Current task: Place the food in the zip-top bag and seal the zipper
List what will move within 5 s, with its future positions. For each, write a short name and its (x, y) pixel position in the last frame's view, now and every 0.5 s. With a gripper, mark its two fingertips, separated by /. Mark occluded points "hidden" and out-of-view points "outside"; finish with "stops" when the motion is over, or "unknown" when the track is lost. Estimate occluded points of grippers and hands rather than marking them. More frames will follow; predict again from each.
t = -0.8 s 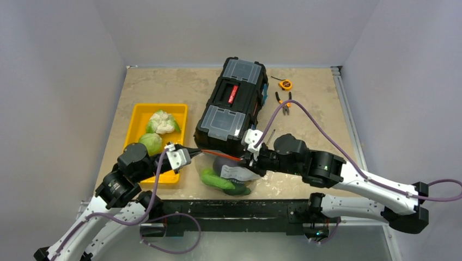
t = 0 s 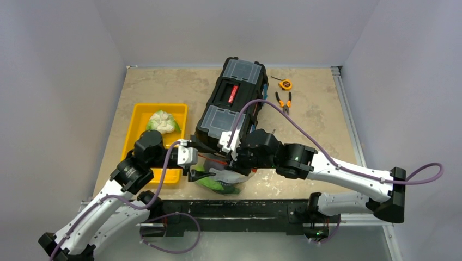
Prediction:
clear zip-top bag of vegetables: (222, 174) (219, 173) (214, 167) (217, 169) (213, 169) (213, 172) (215, 174) (217, 174) (248, 160) (285, 143) (299, 129)
robot's left gripper: (216, 154)/(216, 173) (216, 159)/(216, 160) (210, 151)/(210, 151) (209, 152)/(209, 152) (210, 158)/(210, 158) (211, 160)/(211, 160) (211, 161)/(211, 161) (207, 154)/(209, 162) (180, 133)/(191, 146) stops
robot's right gripper: (226, 167)/(226, 166) (222, 165)/(222, 165) (232, 162)/(232, 162) (241, 168)/(246, 161) (222, 164)/(230, 150) (229, 161)/(241, 140) (217, 166)/(220, 157) (218, 163)/(218, 163) (252, 146)/(252, 146) (299, 118)/(299, 118) (310, 103)/(310, 103)

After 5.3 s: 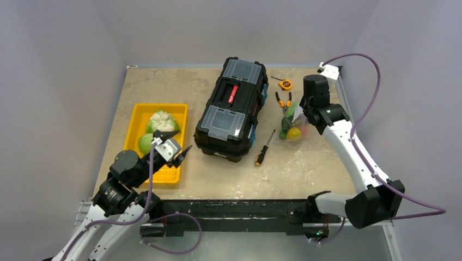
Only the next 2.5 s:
clear zip-top bag of vegetables: (296, 123) (304, 128) (316, 132) (320, 139) stops
robot's left gripper: (181, 132)/(191, 144) (182, 133)/(193, 145) (184, 134)/(194, 146) (184, 134)/(194, 147) (180, 132)/(193, 147) (115, 117)/(141, 120)
robot's right gripper: (311, 98)/(311, 98) (331, 123)/(331, 124) (341, 137)/(342, 139) (346, 144)/(347, 147) (332, 127)/(336, 131) (340, 81)/(363, 90)

